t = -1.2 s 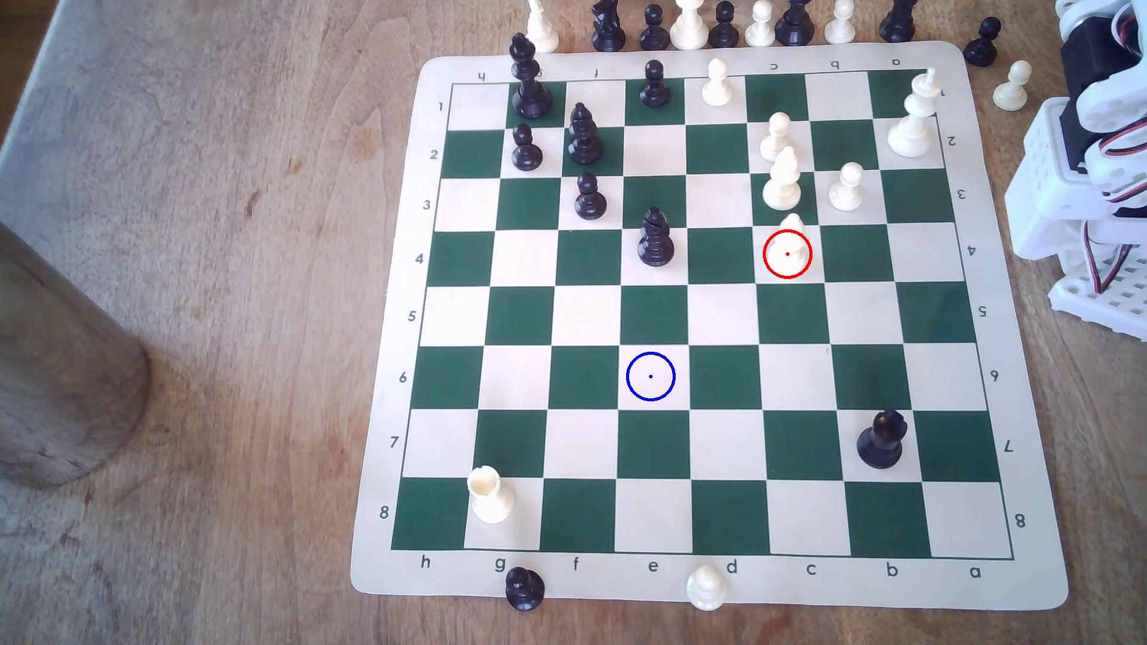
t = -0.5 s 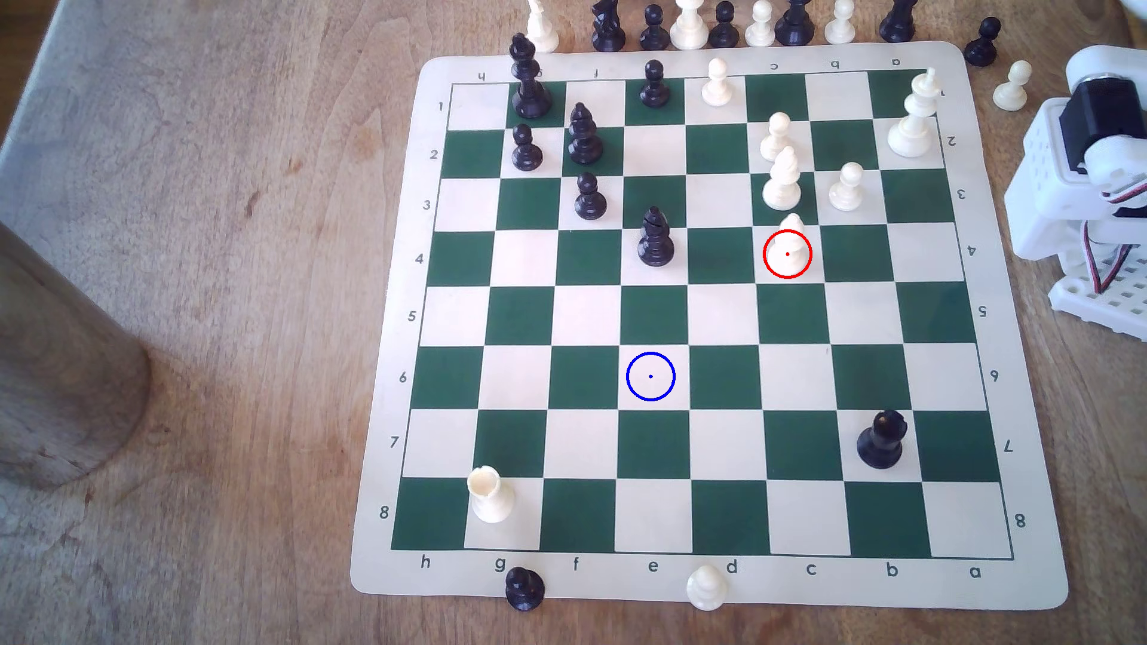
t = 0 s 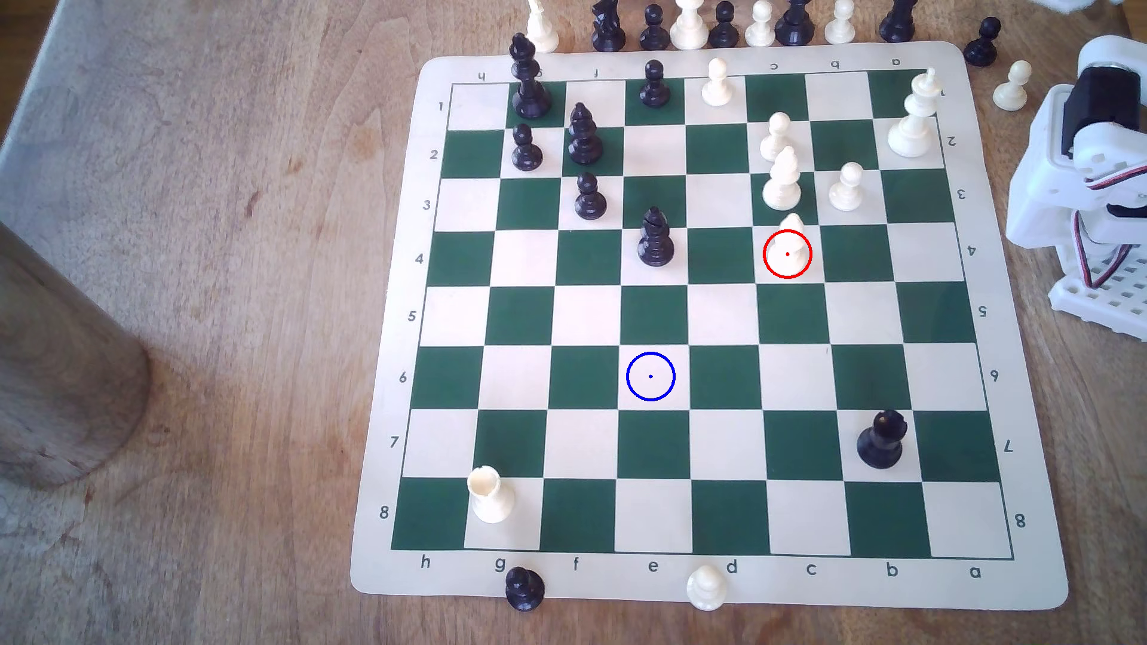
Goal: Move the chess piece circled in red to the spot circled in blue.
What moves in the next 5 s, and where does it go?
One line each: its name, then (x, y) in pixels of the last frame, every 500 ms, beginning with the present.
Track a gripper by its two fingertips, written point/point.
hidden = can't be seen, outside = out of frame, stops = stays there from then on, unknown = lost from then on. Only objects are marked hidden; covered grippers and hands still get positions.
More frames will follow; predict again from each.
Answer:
white chess piece: (789, 244) (789, 244) (789, 244) (789, 244) (789, 244) (789, 244) (757, 222) (713, 221) (660, 314) (661, 354) (657, 360)
gripper: outside (839, 137)/(840, 122) (832, 190)/(843, 161) (798, 221)/(808, 199) (785, 248)/(794, 228) (774, 251)/(779, 241) (768, 203)/(773, 193) (703, 220)/(707, 209) (647, 317)/(649, 305) (649, 354)/(651, 342) (653, 373)/(654, 361)

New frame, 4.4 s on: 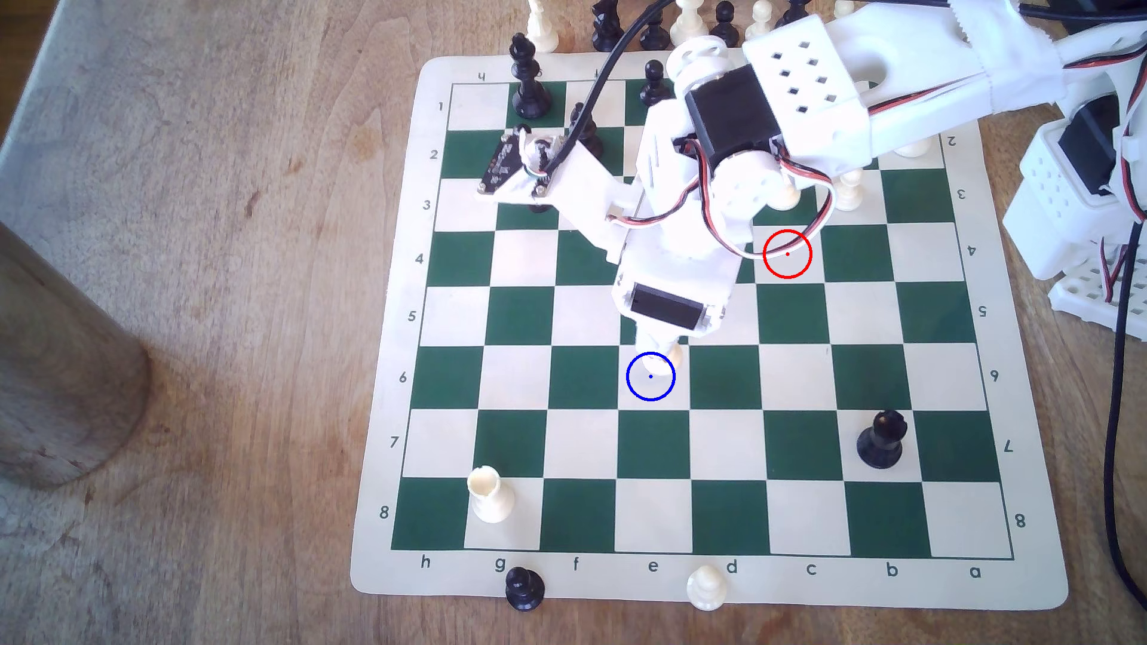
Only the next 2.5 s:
gripper: (654, 352)/(655, 340) (654, 376)/(655, 363) (645, 373)/(647, 361) (639, 372)/(640, 360) (673, 366)/(676, 333) (719, 355)/(719, 315)

